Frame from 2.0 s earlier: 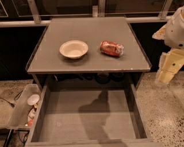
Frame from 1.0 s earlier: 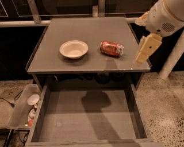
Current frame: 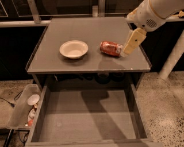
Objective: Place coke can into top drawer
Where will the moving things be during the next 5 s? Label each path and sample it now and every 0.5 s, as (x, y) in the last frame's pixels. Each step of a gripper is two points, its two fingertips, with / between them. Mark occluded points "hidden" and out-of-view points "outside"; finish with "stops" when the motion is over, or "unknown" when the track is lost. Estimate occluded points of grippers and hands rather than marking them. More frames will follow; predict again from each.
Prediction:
robot gripper: (123, 55)/(128, 16) (121, 56)/(128, 21) (119, 57)/(129, 25) (115, 57)/(123, 27) (112, 57)/(118, 30) (110, 59)/(116, 33) (108, 62)/(114, 37) (107, 59)/(112, 40) (107, 57)/(111, 42) (107, 55)/(110, 42) (107, 54)/(110, 42)

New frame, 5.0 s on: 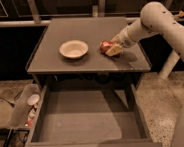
red coke can: (112, 48) (112, 46) (114, 43) (120, 47) (126, 57) (125, 59) (118, 68) (113, 79) (108, 90) (106, 93) (105, 94)
robot gripper: (107, 54)/(110, 42) (108, 52)/(111, 39) (110, 50)/(112, 35) (116, 54)/(119, 38) (120, 63)/(125, 47) (119, 65)/(124, 49) (112, 74)/(117, 59) (108, 84)/(113, 70) (103, 95)/(108, 81) (102, 98)/(106, 84) (100, 99)/(105, 86)

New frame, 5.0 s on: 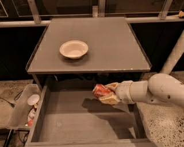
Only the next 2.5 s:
red coke can: (105, 94) (99, 103) (98, 106) (98, 106) (99, 107) (101, 107)
robot gripper: (100, 99)/(105, 86) (95, 107)/(100, 95) (93, 110)/(98, 97) (93, 111)/(99, 96) (93, 115)/(102, 94) (93, 119)/(104, 91)

